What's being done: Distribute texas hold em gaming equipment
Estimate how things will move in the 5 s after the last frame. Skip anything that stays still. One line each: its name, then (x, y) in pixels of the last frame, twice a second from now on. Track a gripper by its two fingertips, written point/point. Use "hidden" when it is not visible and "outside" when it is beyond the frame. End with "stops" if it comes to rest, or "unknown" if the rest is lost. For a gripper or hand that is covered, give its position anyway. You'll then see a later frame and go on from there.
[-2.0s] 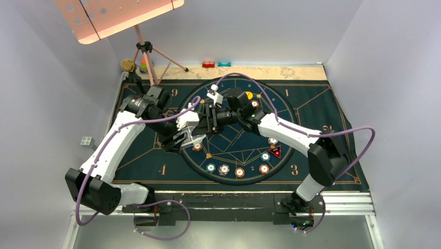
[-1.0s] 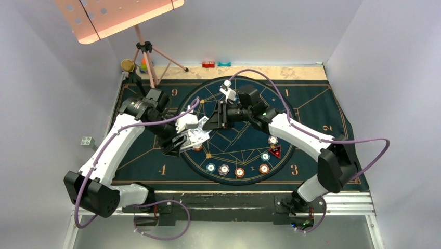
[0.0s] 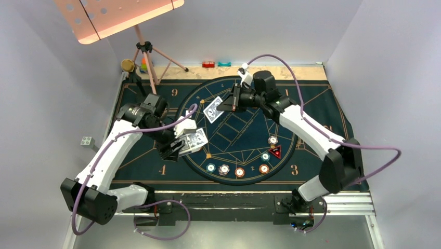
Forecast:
blue-backed playing card: (196, 139) (194, 141) (194, 141) (194, 140) (195, 138) (195, 139) (197, 138) (205, 131) (215, 122) (224, 109) (229, 95)
right gripper: (216, 107)/(218, 109) (197, 121)/(199, 123) (194, 121)/(198, 126) (195, 103)/(200, 107) (205, 119)/(208, 125) (191, 134)/(197, 136) (195, 132)/(198, 135) (204, 126)/(206, 128) (217, 116)/(218, 118) (226, 103)/(227, 105) (232, 89)/(233, 92)

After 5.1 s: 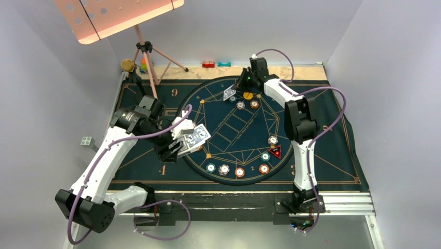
blue-backed playing card: (197, 136) (197, 136) (197, 136) (197, 136) (197, 136) (199, 134) (199, 133) (199, 132) (206, 128) (225, 126) (245, 142)
right gripper: (233, 87)/(234, 89) (234, 82)/(243, 88) (210, 93)/(215, 99) (201, 112)/(207, 116) (193, 131)/(199, 134) (199, 128)/(202, 130) (199, 127)/(203, 130) (198, 129)/(201, 132) (206, 125)/(207, 128) (226, 123)/(228, 125) (245, 138)/(247, 140)

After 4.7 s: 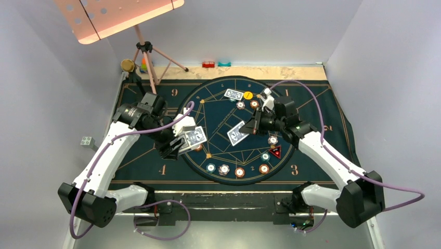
blue-backed playing card: (238, 133) (251, 151) stops
blue-backed playing card: (194, 137) (194, 138) (194, 138) (193, 138) (193, 139) (193, 139) (199, 134) (204, 126) (213, 116) hidden hidden
right gripper: (239, 129)/(240, 131) (251, 146)/(252, 148) (247, 131)/(256, 135) (228, 132)/(236, 136) (209, 134)/(215, 137) (192, 136)/(197, 138) (199, 130)/(201, 132) (208, 122)/(209, 124) (217, 111)/(218, 113) (205, 114)/(208, 117) (192, 118)/(196, 122)

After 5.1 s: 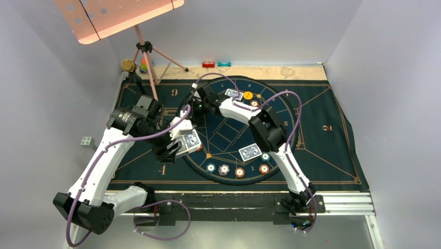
blue-backed playing card: (189, 141) (189, 141) (189, 140) (189, 140) (192, 139) (196, 135) (200, 132) (206, 124) (222, 100) (231, 93) (230, 93)
right gripper: (189, 119)/(193, 123) (189, 104)/(194, 109) (193, 116)/(198, 120) (187, 132)/(193, 135) (190, 133)/(194, 136) (195, 129)/(197, 132) (200, 127)/(202, 129) (207, 118)/(209, 120) (224, 95)/(225, 97) (233, 89)/(234, 91) (235, 85)/(242, 90)

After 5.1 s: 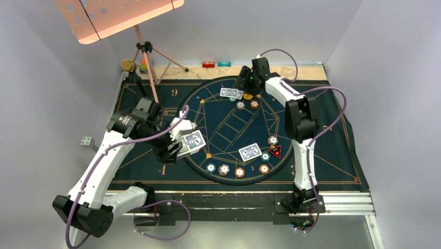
blue-backed playing card: (193, 142) (193, 141) (194, 139) (195, 137) (197, 136) (200, 133) (206, 128) (226, 137) (241, 147) (247, 154) (247, 155)
right gripper: (235, 84)/(243, 90) (219, 102)/(225, 107) (199, 127)/(204, 131) (194, 134)/(199, 136) (196, 133)/(199, 135) (199, 131)/(201, 133) (209, 125)/(210, 127) (229, 130)/(230, 132) (242, 140)/(243, 142) (245, 138)/(250, 141) (232, 131)/(240, 135)

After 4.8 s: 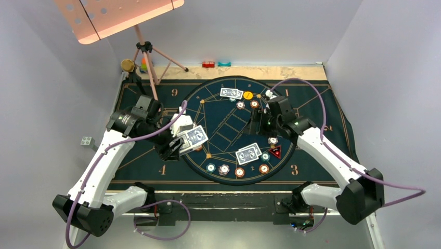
deck of blue-backed playing cards: (192, 139) (193, 139) (193, 139) (192, 139) (193, 139) (193, 139) (193, 139) (193, 139) (193, 139) (192, 141) (188, 147)
blue-backed playing card: (195, 136) (195, 136) (196, 137) (196, 137) (198, 135) (201, 133) (205, 130) (206, 127) (207, 121) (228, 104) hidden
left gripper: (184, 140)/(186, 146) (184, 140)/(186, 145) (184, 140)/(186, 145) (184, 139)/(186, 144) (184, 139)/(186, 144) (184, 139)/(186, 145) (184, 140)/(186, 145) (184, 140)/(186, 145) (184, 140)/(186, 145) (183, 142)/(185, 148) (179, 149)/(181, 154)
right gripper: (243, 131)/(252, 135) (215, 132)/(222, 135) (195, 134)/(201, 136) (191, 135)/(197, 137) (195, 133)/(198, 135) (200, 129)/(202, 131) (205, 126)/(206, 128) (208, 121)/(209, 123) (209, 114)/(211, 116) (229, 98)/(231, 101) (219, 107)/(221, 109)

